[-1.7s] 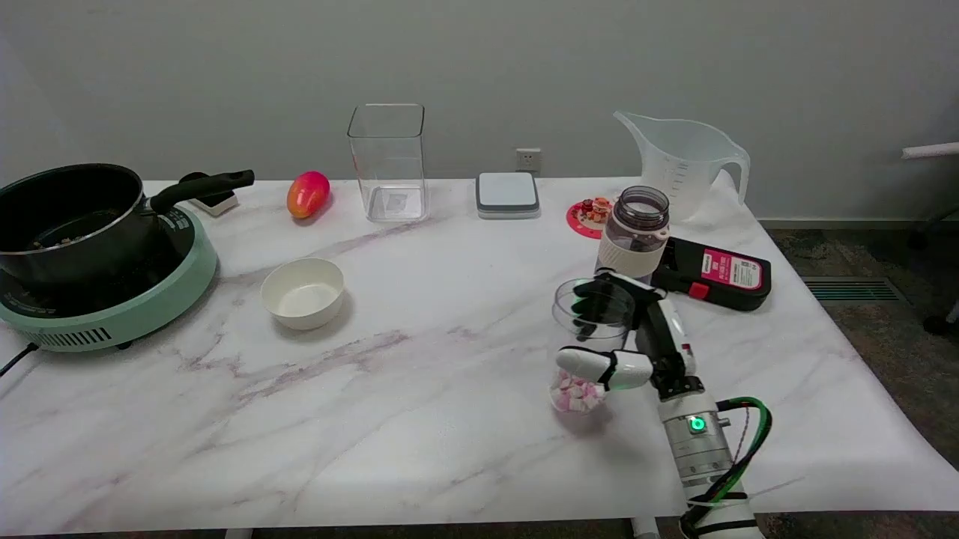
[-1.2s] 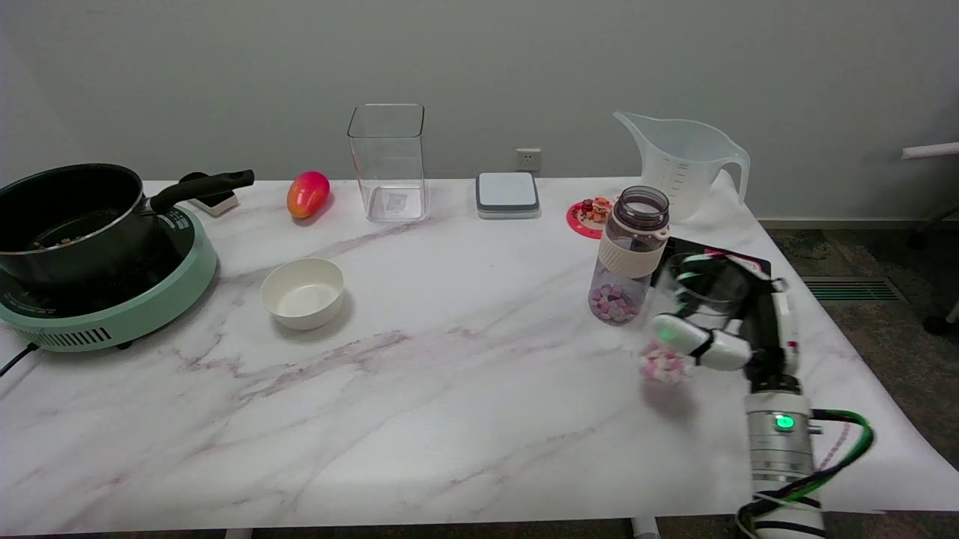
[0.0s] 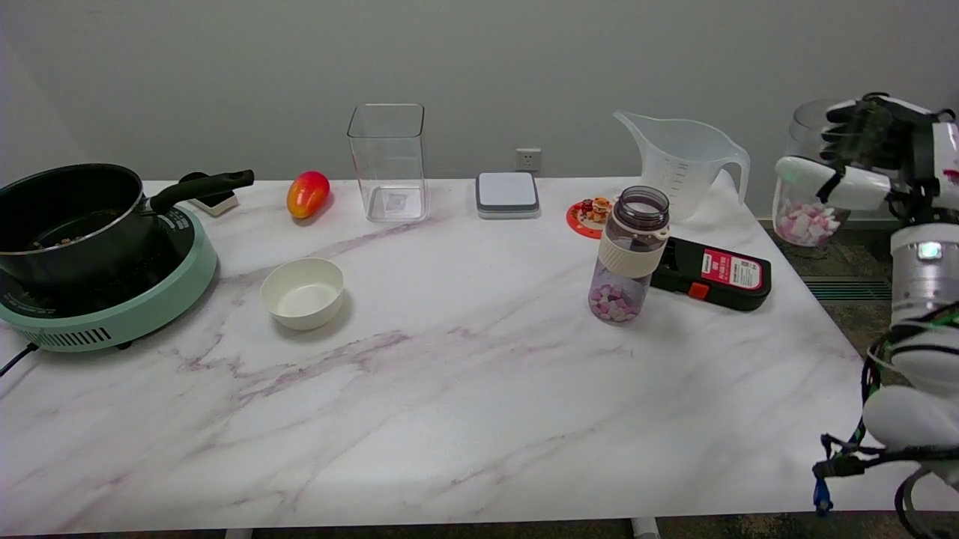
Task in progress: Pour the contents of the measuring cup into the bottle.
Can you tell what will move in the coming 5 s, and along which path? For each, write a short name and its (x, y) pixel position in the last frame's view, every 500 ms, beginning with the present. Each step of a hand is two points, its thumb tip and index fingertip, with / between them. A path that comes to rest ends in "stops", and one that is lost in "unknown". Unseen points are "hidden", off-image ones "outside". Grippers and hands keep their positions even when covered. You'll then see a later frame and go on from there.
clear plastic measuring cup: (818, 175) (795, 156) (771, 138) (751, 124) (746, 130) (738, 148) (732, 161) (726, 167) (720, 171) (716, 171) (715, 164)
small pink and white pieces: (806, 225) (793, 208) (779, 191) (768, 179) (769, 185) (772, 197) (773, 203) (772, 204) (769, 204) (767, 200) (767, 189)
right robot hand: (778, 166)/(826, 114) (749, 159)/(795, 98) (721, 151)/(765, 83) (697, 148)/(739, 71) (690, 162)/(731, 79) (685, 185)/(718, 100) (680, 199)/(705, 116) (676, 209)/(696, 125) (671, 218)/(687, 133) (666, 221)/(678, 137) (665, 214)/(672, 131)

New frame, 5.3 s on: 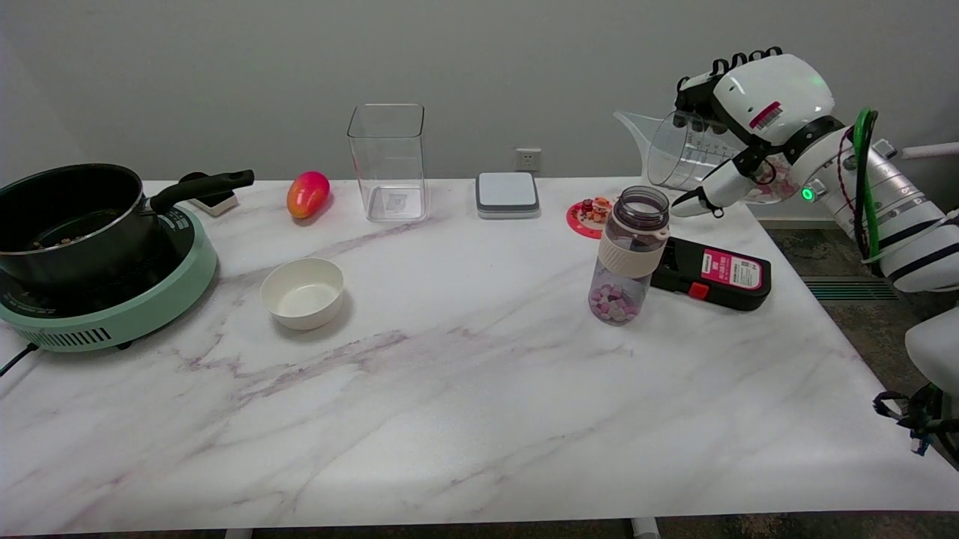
small pink and white pieces: (769, 181) (776, 177) (778, 175) (772, 178) (769, 183) (769, 178) (770, 172) (770, 166) (766, 162) (759, 165) (724, 177)
right robot hand: (670, 208)/(674, 124) (681, 207)/(682, 121) (685, 210)/(681, 122) (682, 218)/(673, 130) (680, 224)/(670, 138) (683, 220)/(670, 136) (685, 216)/(670, 132) stops

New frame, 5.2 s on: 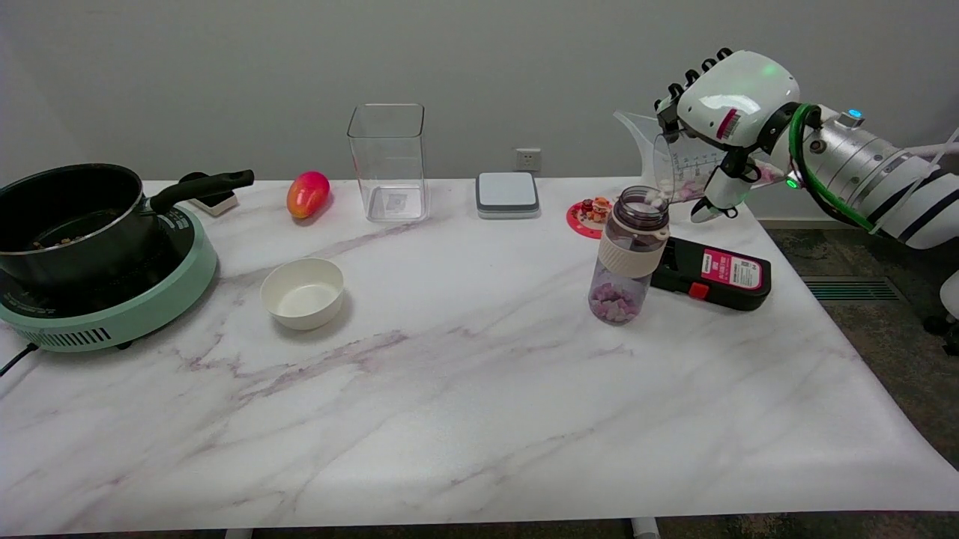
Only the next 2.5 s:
small pink and white pieces: (703, 184) (644, 231) (620, 287) stops

